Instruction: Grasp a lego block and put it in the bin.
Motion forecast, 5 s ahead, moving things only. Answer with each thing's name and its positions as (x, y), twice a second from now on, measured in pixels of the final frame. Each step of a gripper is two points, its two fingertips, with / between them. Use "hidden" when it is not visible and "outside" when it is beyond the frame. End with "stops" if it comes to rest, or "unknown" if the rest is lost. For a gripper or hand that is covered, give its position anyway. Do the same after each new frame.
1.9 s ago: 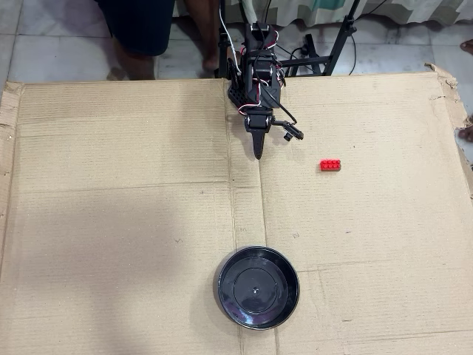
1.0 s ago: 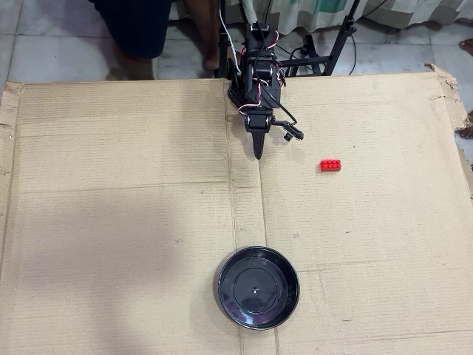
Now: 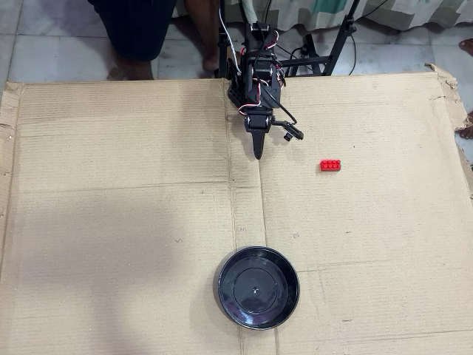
red lego block: (330, 165) (330, 165) (330, 165) (330, 165) (330, 165) (330, 165) (330, 165) (330, 165) (330, 164) (330, 160) (334, 174)
gripper: (257, 160)/(257, 160) (267, 146)/(266, 153) (297, 139)/(293, 160) (319, 140)/(308, 162) (324, 140)/(327, 164) (328, 148)/(333, 172) (332, 147)/(340, 171) (331, 153)/(341, 176) (332, 155)/(337, 169) (335, 159)/(338, 166) (340, 169)/(342, 176)

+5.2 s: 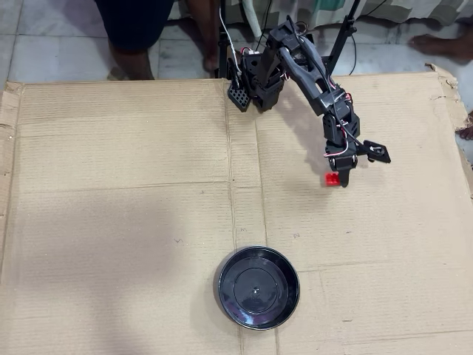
red lego block: (336, 179) (329, 215) (296, 262) (278, 270) (259, 278) (245, 285) stops
gripper: (343, 180)/(344, 187) (338, 221)/(337, 227) (305, 271)/(301, 275) (262, 295)/(255, 296) (258, 296)/(243, 299) (252, 292)/(231, 298) (250, 245)/(228, 255) (262, 214)/(242, 223) (283, 202)/(268, 210) (278, 185)/(262, 189) (275, 173)/(260, 174)

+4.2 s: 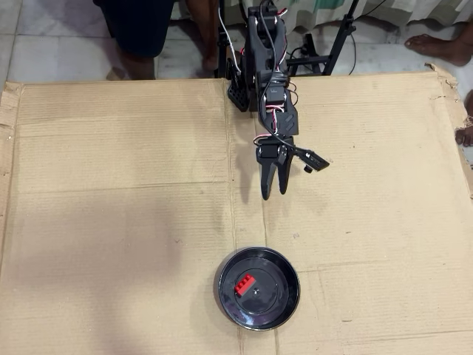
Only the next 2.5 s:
gripper: (282, 194)/(267, 203) (277, 178)/(261, 181) (274, 170)/(259, 172) (272, 166)/(270, 167) (267, 160)/(267, 160) (267, 159)/(267, 159)

